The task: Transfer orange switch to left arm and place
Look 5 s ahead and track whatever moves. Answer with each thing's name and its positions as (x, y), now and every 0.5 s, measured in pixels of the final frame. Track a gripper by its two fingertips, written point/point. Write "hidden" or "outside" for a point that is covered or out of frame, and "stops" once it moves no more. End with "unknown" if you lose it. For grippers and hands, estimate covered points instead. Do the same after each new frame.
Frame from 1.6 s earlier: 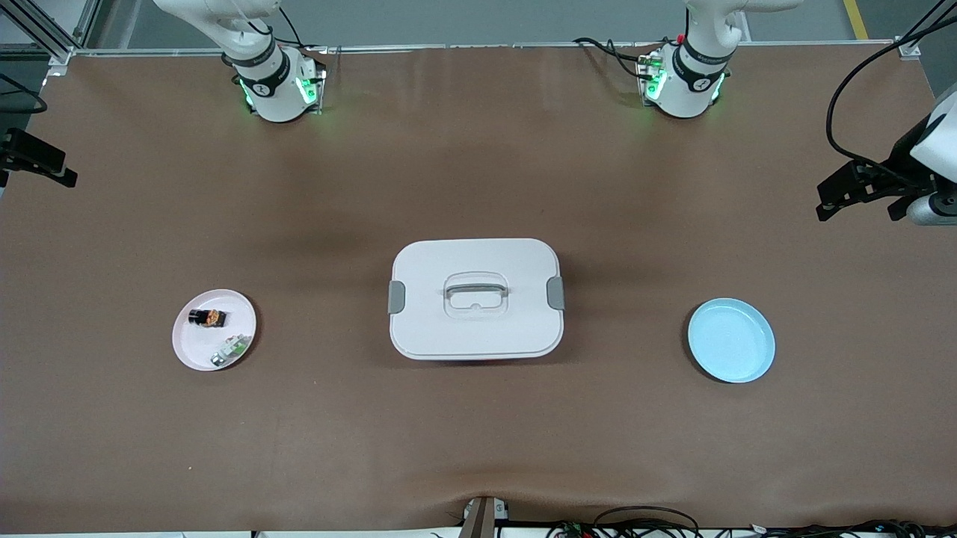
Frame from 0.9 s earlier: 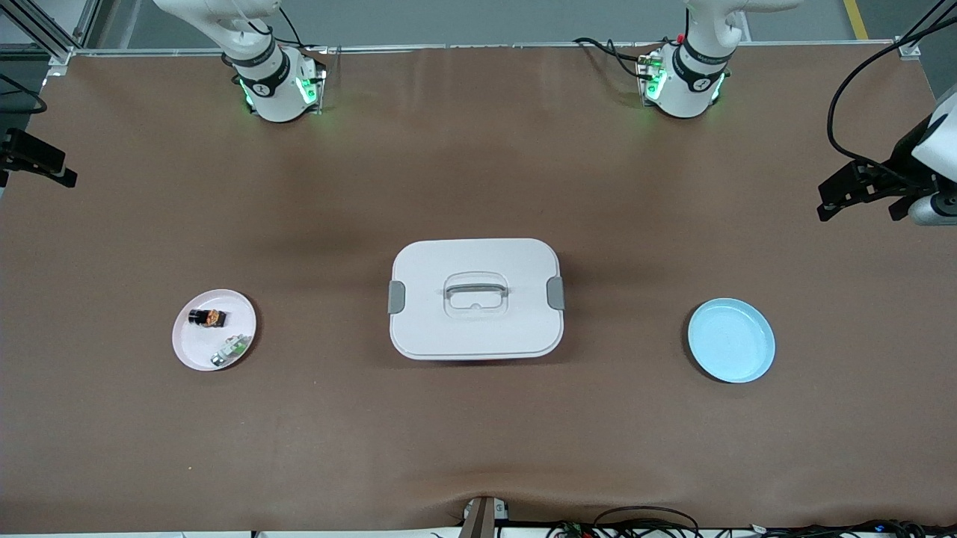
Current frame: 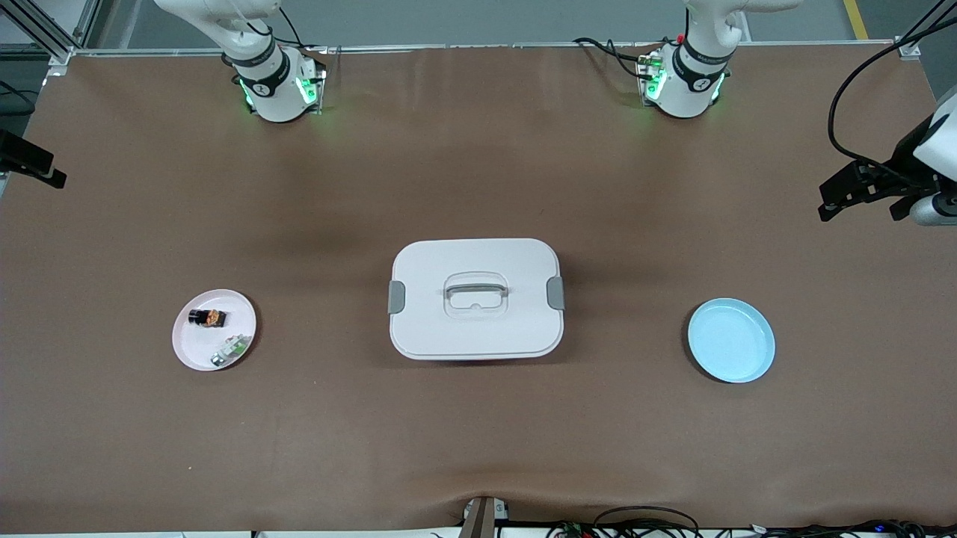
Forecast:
robot's right gripper: outside/(61, 182) (8, 204)/(69, 207) (43, 242)/(99, 245) (80, 271)/(129, 274) (124, 290)/(167, 294) (141, 295)/(183, 298) (167, 298)/(206, 301) (174, 305)/(213, 308) (180, 310)/(218, 313) stops

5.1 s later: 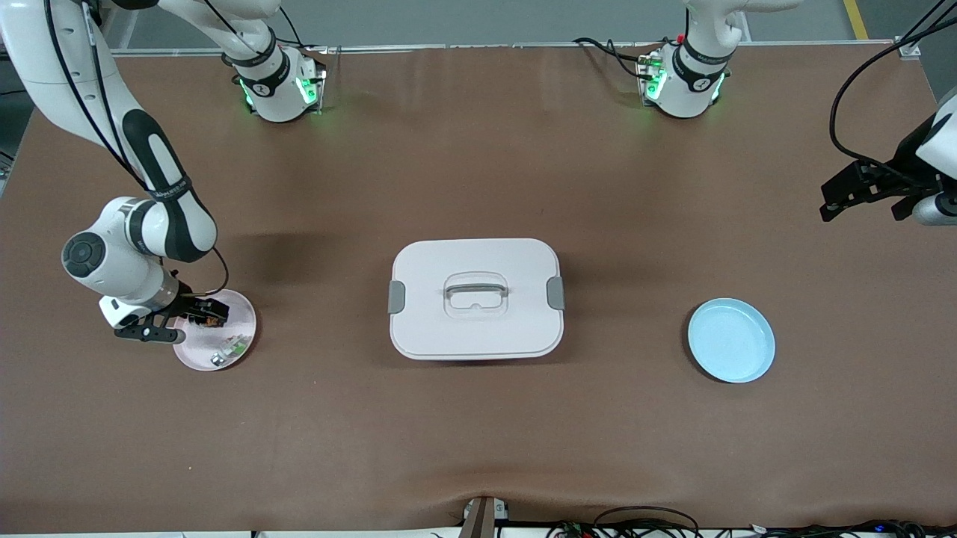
orange and black switch: (206, 318) (206, 316) (205, 314) (205, 312) (224, 300) (243, 288) (277, 281) (325, 273) (368, 264) (395, 259) (408, 255)
robot's left gripper: (826, 216)/(891, 215) (826, 216)/(891, 215) (826, 216)/(891, 215) (826, 216)/(891, 215) (826, 216)/(891, 215) (815, 214)/(876, 216) (811, 202)/(850, 208) (782, 228)/(797, 234) (714, 250)/(730, 253) (645, 252)/(664, 250) (566, 221)/(593, 222)
robot's right gripper: (184, 315)/(221, 318) (184, 316)/(222, 319) (191, 317)/(219, 320) (189, 309)/(216, 314) (189, 288)/(213, 301) (226, 268)/(244, 292) (277, 261)/(291, 293) (320, 251)/(329, 288) (373, 233)/(381, 272) (399, 229)/(406, 268) (412, 228)/(418, 268)

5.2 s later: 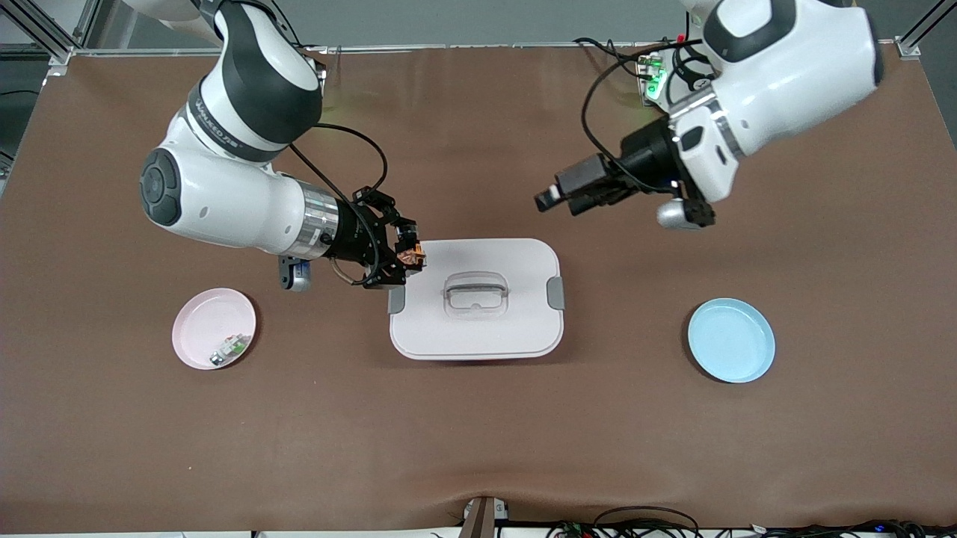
orange and black switch: (411, 254) (428, 239) (441, 231) (454, 222) (466, 214) (468, 212) (468, 212) (468, 212) (468, 213) (474, 217) (516, 214)
robot's left gripper: (538, 203)/(568, 208) (473, 178)/(513, 188) (450, 188)/(489, 198) (450, 198)/(487, 206) (441, 204)/(478, 211) (443, 209)/(468, 214) (446, 212)/(460, 214) (446, 212)/(459, 214) (446, 213)/(459, 214) (451, 213)/(464, 215) (498, 207)/(513, 210)
robot's right gripper: (413, 228)/(419, 268) (429, 210)/(436, 251) (449, 196)/(458, 236) (452, 196)/(460, 235) (464, 185)/(472, 224) (465, 186)/(473, 226) (467, 186)/(474, 226) (465, 180)/(475, 229) (446, 184)/(466, 231) (341, 202)/(381, 232) (246, 232)/(296, 246)

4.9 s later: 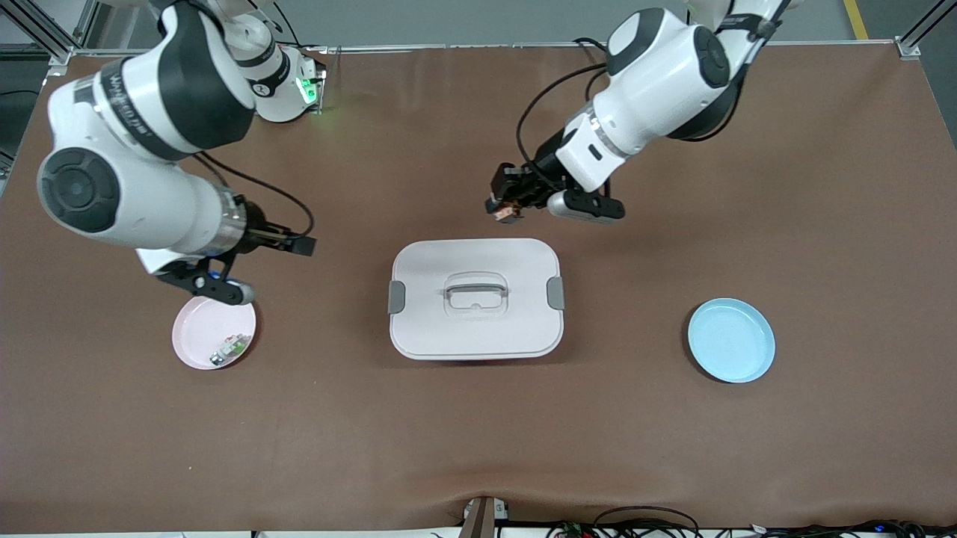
orange and black switch: (505, 212) (593, 227) (682, 241) (770, 255) (768, 272) (767, 289) (763, 305) (755, 318) (748, 324) (741, 329) (734, 335)
robot's left gripper: (489, 207)/(504, 210) (578, 209)/(594, 209) (678, 237)/(694, 233) (750, 256)/(764, 249) (771, 279)/(779, 265) (780, 304)/(784, 289) (764, 319)/(767, 304) (758, 332)/(759, 317) (741, 334)/(742, 319) (735, 337)/(736, 323) (732, 346)/(734, 332)
robot's right gripper: (258, 229)/(308, 244) (166, 249)/(221, 253) (105, 258)/(161, 257) (89, 270)/(146, 268) (51, 262)/(112, 261) (25, 258)/(86, 260) (8, 245)/(70, 252) (20, 238)/(79, 243) (3, 235)/(63, 243) outside/(53, 233) outside/(45, 224)

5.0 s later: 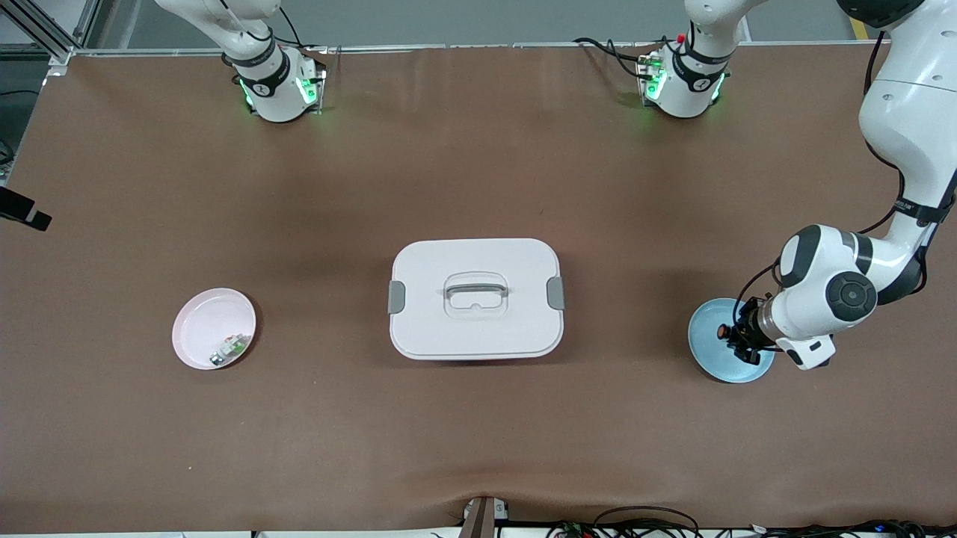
robot's left gripper: (732, 346)/(734, 332) (738, 349)/(740, 335) (739, 355)/(742, 330) (742, 361)/(745, 324) (743, 369)/(747, 330) (745, 363)/(752, 323) (752, 360)/(768, 322) (765, 348)/(796, 316) (778, 345)/(819, 321) (795, 355)/(841, 334) (798, 353)/(847, 336)
robot's right gripper: outside/(45, 223) outside/(54, 211) outside/(46, 198) outside/(51, 189) outside/(53, 191) outside/(56, 190) (6, 180)/(65, 188) stops

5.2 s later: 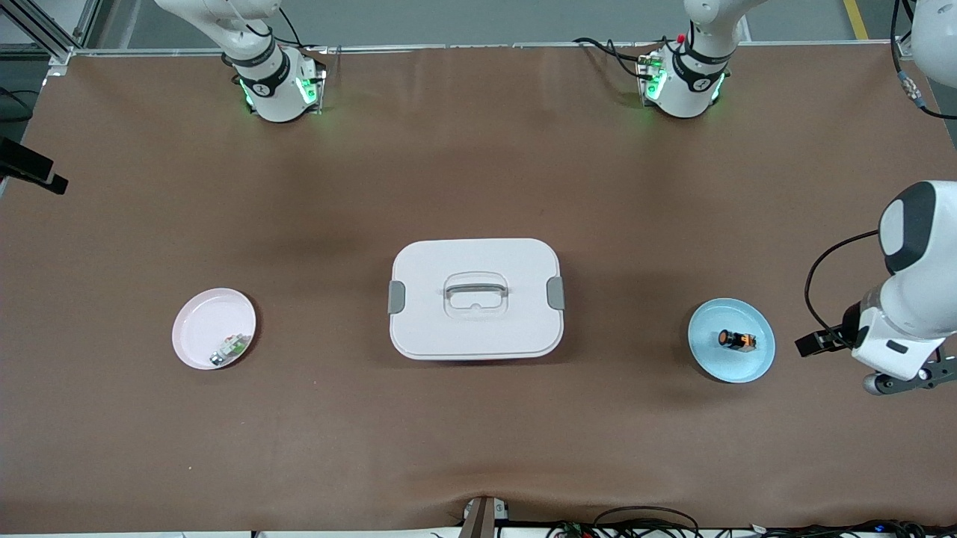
robot's left gripper: (805, 351)/(856, 339) (803, 340)/(857, 339) (811, 316)/(872, 317) (831, 284)/(899, 284) (835, 279)/(897, 277) (836, 269)/(899, 267) (836, 269)/(899, 267) (832, 269)/(895, 267) stops

